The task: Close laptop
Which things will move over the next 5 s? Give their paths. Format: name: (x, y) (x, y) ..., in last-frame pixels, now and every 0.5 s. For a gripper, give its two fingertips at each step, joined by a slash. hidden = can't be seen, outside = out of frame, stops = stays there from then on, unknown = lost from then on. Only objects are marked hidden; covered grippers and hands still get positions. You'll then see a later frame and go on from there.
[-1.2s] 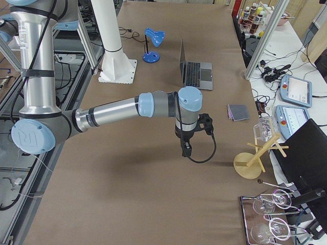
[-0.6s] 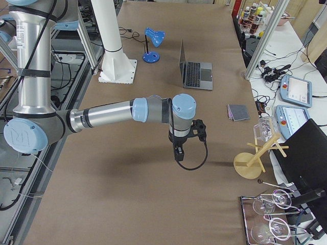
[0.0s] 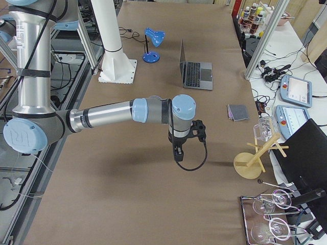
robot's left gripper: outside outside outside (177, 3)/(178, 6) (174, 24)/(175, 26) (172, 39)/(172, 39) (172, 44)/(172, 44) (175, 45)/(175, 45) (181, 44)/(181, 44) (188, 45)/(188, 45) (195, 48)/(195, 48)
robot's right gripper: (174, 141)/(177, 158) (174, 139)/(177, 157) (177, 131)/(181, 148) (177, 100)/(179, 114) (170, 79)/(170, 85) (164, 70)/(164, 70) (166, 68)/(166, 68) (170, 67)/(170, 67) (175, 65)/(175, 65) (182, 64)/(182, 64) (193, 65)/(193, 65)

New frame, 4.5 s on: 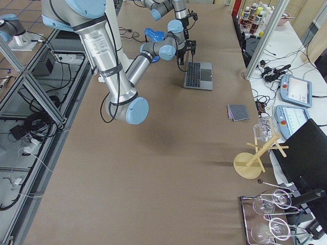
robot's left gripper: (188, 45)/(188, 45) (195, 48)/(195, 48) (202, 55)/(202, 55) (205, 61)/(205, 61) (205, 62)/(205, 62) (203, 39)/(203, 40) (193, 3)/(192, 8) outside outside stops
robot's right gripper: (182, 64)/(182, 64) (193, 65)/(193, 65) (201, 70)/(201, 70) (206, 77)/(206, 77) (205, 80)/(205, 80) (211, 75)/(210, 75) (207, 86)/(207, 95) (189, 121)/(193, 137) (180, 133)/(184, 150) stops

